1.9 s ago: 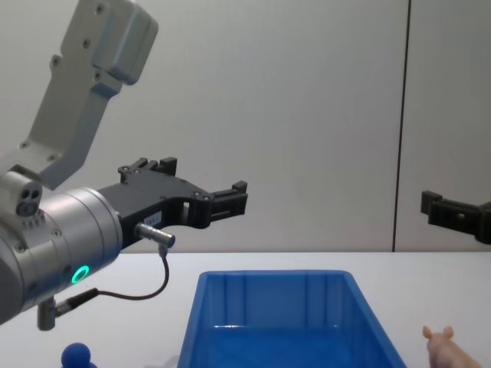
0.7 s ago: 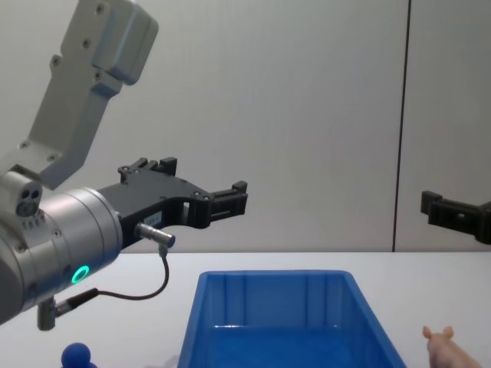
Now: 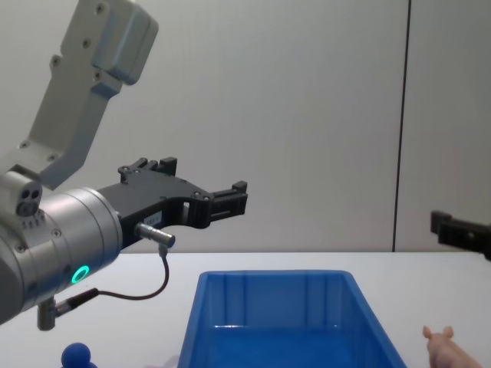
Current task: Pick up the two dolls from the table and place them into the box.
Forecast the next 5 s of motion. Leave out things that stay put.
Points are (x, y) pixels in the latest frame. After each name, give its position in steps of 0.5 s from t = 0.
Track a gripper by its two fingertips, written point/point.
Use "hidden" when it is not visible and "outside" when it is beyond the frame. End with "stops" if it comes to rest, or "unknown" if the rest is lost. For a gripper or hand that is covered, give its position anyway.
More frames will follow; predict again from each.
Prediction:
brown toy tiger: hidden hidden hidden hidden hidden hidden (472, 271) (393, 300) (313, 330) (308, 355) (305, 366)
robot's right gripper: (434, 227)/outside (470, 273)/outside outside outside outside outside (481, 290)/outside (404, 254)/(422, 250) (319, 258)/(342, 253) (286, 276)/(335, 266) (321, 269)/(380, 257)

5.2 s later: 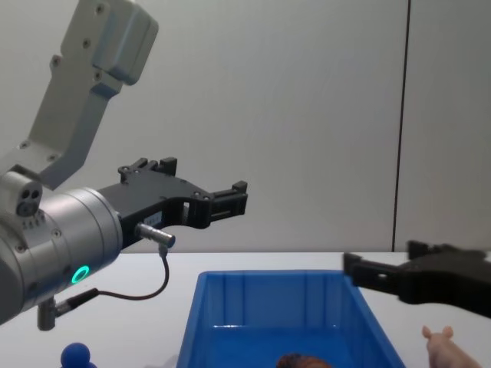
pink toy pig: (452, 357) (452, 357) (452, 357) (452, 357) (452, 356) (444, 331) (422, 274) (349, 240) (264, 333) (260, 335) (260, 335)
robot's right gripper: (348, 266)/(409, 253) (409, 281)/(477, 266) (427, 326)/outside (425, 366)/outside outside (446, 352)/(473, 347) (412, 286)/(438, 282) (341, 253)/(365, 249) (308, 250)/(356, 243) (348, 245)/(409, 239) (398, 247)/(465, 243)

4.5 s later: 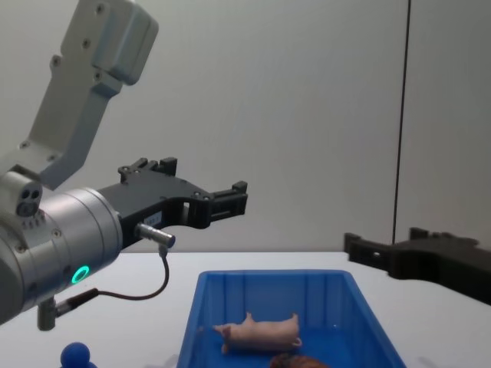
round blue doll: (77, 366) (77, 366) (77, 366) (77, 366) (77, 366) (77, 366) (77, 366) (75, 361) (101, 298) (157, 238) (241, 213)
robot's left gripper: (172, 170)/(237, 194) (172, 170)/(237, 194) (150, 185)/(215, 207) (103, 232)/(169, 252) (66, 286)/(130, 305) (56, 323)/(115, 341) (62, 348)/(95, 357) (68, 346)/(83, 350) (99, 280)/(110, 283) (162, 217)/(170, 220) (237, 191)/(256, 196)
robot's right gripper: (348, 245)/(409, 239) (398, 247)/(465, 243) (414, 247)/(483, 244) (418, 247)/(488, 245) stops

